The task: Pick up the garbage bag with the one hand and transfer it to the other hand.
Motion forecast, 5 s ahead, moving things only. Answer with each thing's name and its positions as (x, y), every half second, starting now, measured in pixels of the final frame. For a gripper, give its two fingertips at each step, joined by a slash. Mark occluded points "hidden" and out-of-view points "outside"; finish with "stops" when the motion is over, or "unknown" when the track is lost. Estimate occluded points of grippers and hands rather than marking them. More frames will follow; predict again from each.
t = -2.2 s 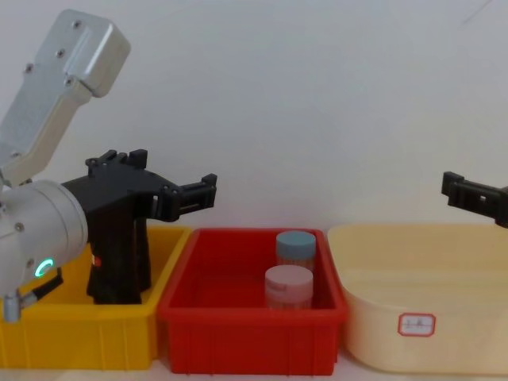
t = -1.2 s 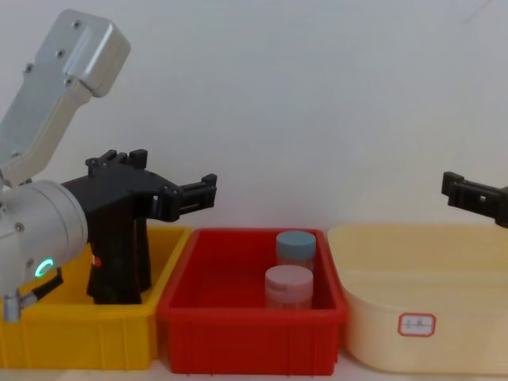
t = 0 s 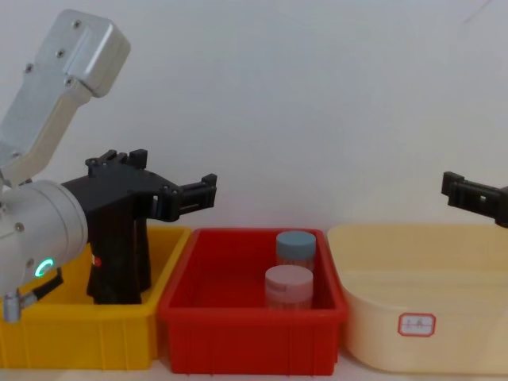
left gripper: (211, 190)/(141, 163) (211, 190)/(141, 163) (211, 190)/(141, 163) (211, 190)/(141, 163) (212, 187)/(141, 160) (212, 183)/(141, 157) (212, 177)/(141, 152) (139, 158)/(70, 139) (66, 138)/(0, 127) (63, 167)/(1, 154) (83, 201)/(16, 184)

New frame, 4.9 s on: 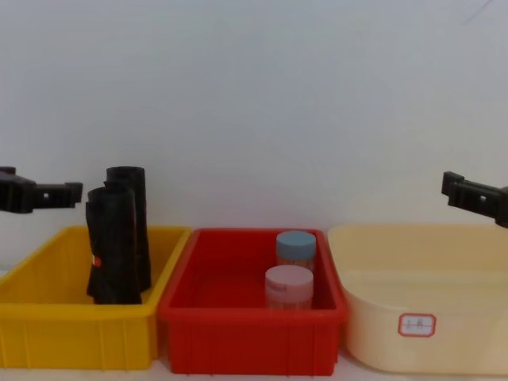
left gripper: (77, 194)/(9, 178) (101, 219)/(35, 200) (124, 230)/(59, 212) (141, 235)/(78, 219) (141, 246)/(78, 229) (145, 254)/(82, 237) (148, 251)/(85, 235) (151, 246)/(88, 231) (144, 244)/(100, 233) (138, 242)/(108, 235) (136, 241)/(110, 235)
right gripper: (448, 185)/(506, 178) (448, 185)/(506, 178) (448, 185)/(506, 178) (448, 185)/(506, 178) (448, 185)/(506, 178) (448, 185)/(506, 178) (448, 185)/(506, 178) (448, 185)/(506, 178) (448, 185)/(506, 178) (432, 186)/(497, 178) (391, 190)/(460, 182)

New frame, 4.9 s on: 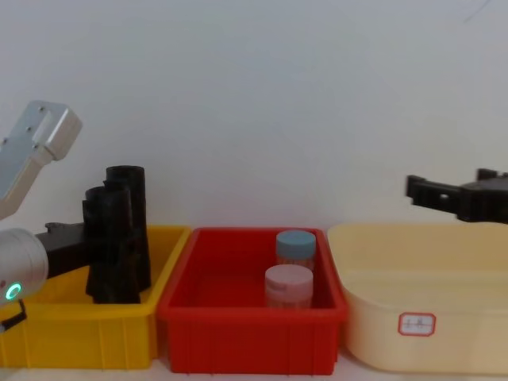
toothpick jar with pink lid: (289, 300) (289, 300) (289, 300) (289, 300) (289, 300) (289, 300) (289, 300) (289, 300) (289, 299) (323, 264) (372, 211)
right gripper: (411, 188)/(482, 179) (339, 197)/(402, 189) (297, 216)/(348, 208) (269, 234)/(312, 225) (260, 250)/(300, 239) (257, 263)/(295, 252) (259, 273)/(295, 262) (261, 283)/(296, 271) (265, 284)/(291, 274) (299, 246)/(324, 239) (349, 190)/(375, 185)

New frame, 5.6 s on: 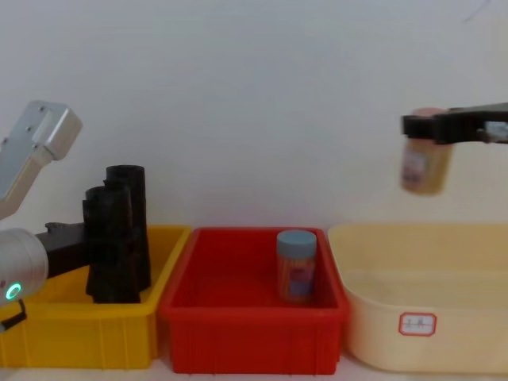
black garbage bag roll: (111, 248) (111, 248) (112, 247) (115, 242) (140, 193) (192, 144) (261, 129) (306, 122) (321, 126) (325, 134) (336, 136)
toothpick jar with pink lid: (428, 152) (447, 227) (456, 288) (424, 293) (418, 292) stops
left gripper: (136, 241)/(110, 235) (136, 241)/(110, 235) (137, 240)/(111, 233) (139, 231)/(113, 225) (164, 173)/(138, 169) (218, 122)/(190, 122) (287, 106)/(262, 108) (332, 95)/(310, 99) (346, 97)/(325, 101) (349, 106)/(329, 110) (361, 110)/(341, 113)
right gripper: (406, 126)/(433, 125) (429, 176)/(461, 174) (448, 220)/(482, 216) (444, 236)/(481, 232) (442, 242)/(480, 237) (437, 246)/(478, 241) (402, 220)/(465, 203) (382, 209)/(444, 190) (368, 219)/(428, 204) (343, 200)/(396, 186) (328, 184)/(375, 169)

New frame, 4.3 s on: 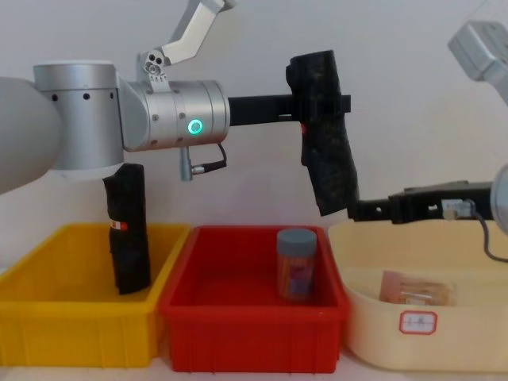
black garbage bag roll: (324, 132) (328, 137) (348, 135) (363, 136) (368, 144) (366, 149) (362, 150) stops
left gripper: (348, 103)/(327, 107) (352, 111)/(332, 114) (375, 107)/(354, 111) (394, 110)/(372, 113) (399, 118)/(377, 121) (396, 120)/(375, 123) stops
right gripper: (351, 210)/(408, 198) (331, 185)/(378, 169) (324, 183)/(370, 169) (325, 181)/(372, 167) (334, 178)/(380, 165) (339, 182)/(388, 169) (342, 187)/(397, 173) (349, 182)/(408, 167) (343, 186)/(399, 171) (334, 181)/(387, 166) (331, 183)/(372, 171)

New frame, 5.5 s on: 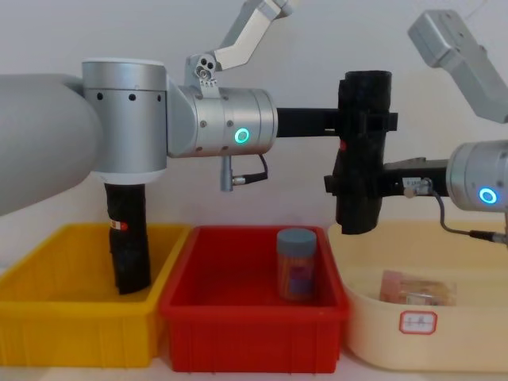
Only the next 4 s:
black garbage bag roll: (361, 152) (361, 152) (360, 152) (395, 148) (461, 154) (490, 222) (506, 264) (506, 265) (506, 268)
left gripper: (395, 121)/(375, 125) (395, 121)/(375, 125) (406, 121)/(369, 126) (412, 121)/(360, 127) stops
right gripper: (328, 184)/(357, 176) (326, 184)/(350, 179) (325, 186)/(349, 180) (360, 180)/(383, 175) (427, 185)/(448, 180) (472, 196)/(486, 192) (502, 204)/(506, 200) (506, 206)/(506, 202) outside

